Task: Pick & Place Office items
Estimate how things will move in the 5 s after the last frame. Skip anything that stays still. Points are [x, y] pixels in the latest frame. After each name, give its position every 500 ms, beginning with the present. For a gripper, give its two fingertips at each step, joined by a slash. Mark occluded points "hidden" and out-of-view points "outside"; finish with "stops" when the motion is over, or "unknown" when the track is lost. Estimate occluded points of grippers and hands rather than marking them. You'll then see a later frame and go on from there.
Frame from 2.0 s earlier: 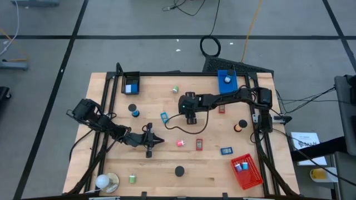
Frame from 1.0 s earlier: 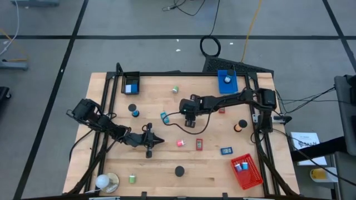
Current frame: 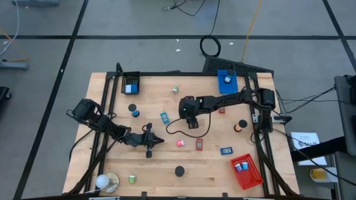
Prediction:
robot's right gripper: [185, 118]/[184, 111] [188, 119]/[187, 111] [187, 118]/[187, 113] [191, 120]/[192, 116] [196, 122]/[199, 118] [200, 124]/[203, 120] [200, 122]/[204, 115] [198, 123]/[202, 116] [200, 123]/[202, 120] [220, 147]/[223, 144] [238, 169]/[242, 166]

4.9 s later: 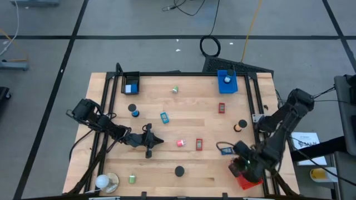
robot's left gripper: [164, 141]/[164, 142] [164, 141]/[164, 142] [164, 141]/[164, 142] [164, 141]/[164, 142] [164, 141]/[164, 142] [164, 141]/[164, 142] [164, 140]/[164, 141] [167, 142]/[167, 143] [160, 138]/[160, 139] [155, 139]/[155, 140] [156, 136]/[156, 137]
robot's right gripper: [235, 165]/[238, 162] [244, 176]/[248, 173] [244, 177]/[248, 174] [242, 175]/[247, 171] [243, 169]/[244, 167] [221, 153]/[221, 153] [194, 139]/[194, 139] [190, 126]/[190, 126] [190, 126]/[190, 126] [190, 126]/[190, 126] [195, 118]/[195, 118]

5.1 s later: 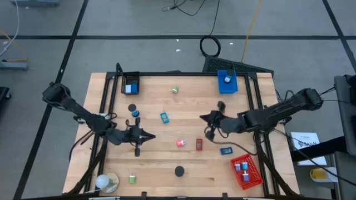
robot's right gripper: [200, 116]/[200, 116] [236, 121]/[240, 117] [238, 125]/[246, 118] [240, 127]/[247, 120] [237, 127]/[242, 122] [218, 124]/[222, 118] [211, 124]/[214, 118] [209, 121]/[215, 112] [214, 117]/[216, 113] [215, 122]/[217, 119] [213, 126]/[220, 117]

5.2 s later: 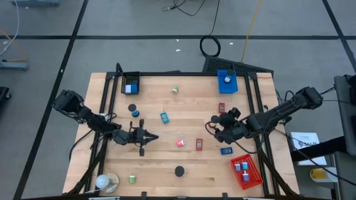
orange stamp with black knob: [214, 122] [214, 122] [214, 122] [214, 122] [215, 108] hidden hidden hidden hidden hidden [224, 81]
robot's right gripper: [212, 127]/[220, 116] [210, 126]/[218, 115] [210, 122]/[218, 112] [209, 124]/[215, 116] [209, 115]/[213, 110] [221, 81]/[227, 79] [221, 78]/[227, 76] [219, 79]/[226, 77] [219, 76]/[227, 74] [214, 84]/[216, 82] [205, 101]/[205, 101]

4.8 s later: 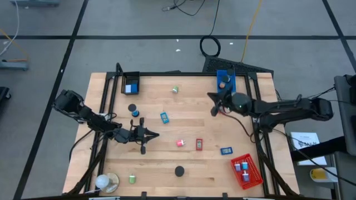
robot's left gripper: [159, 135]/[159, 135] [160, 134]/[160, 135] [161, 134]/[161, 134] [163, 134]/[163, 134] [164, 137]/[164, 137] [163, 135]/[163, 136] [163, 127]/[165, 132] [161, 118]/[166, 126] [162, 111]/[169, 119] [166, 112]/[174, 119] [161, 113]/[170, 119]
robot's right gripper: [207, 93]/[208, 93] [205, 102]/[206, 102] [206, 103]/[206, 102] [206, 102]/[206, 102] [204, 106]/[204, 106] [196, 120]/[196, 120] [193, 116]/[193, 116] stops

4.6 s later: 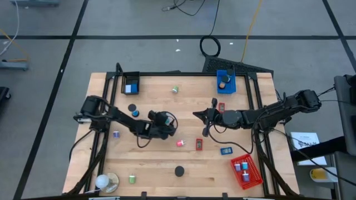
robot's left gripper: [166, 112]/[174, 119] [161, 114]/[169, 120] [161, 122]/[167, 130] [163, 121]/[163, 132] [166, 121]/[164, 131] [163, 126]/[162, 131] [159, 121]/[160, 130] [157, 124]/[157, 131] [150, 109]/[151, 114] [131, 80]/[136, 82] [131, 78]/[136, 80]

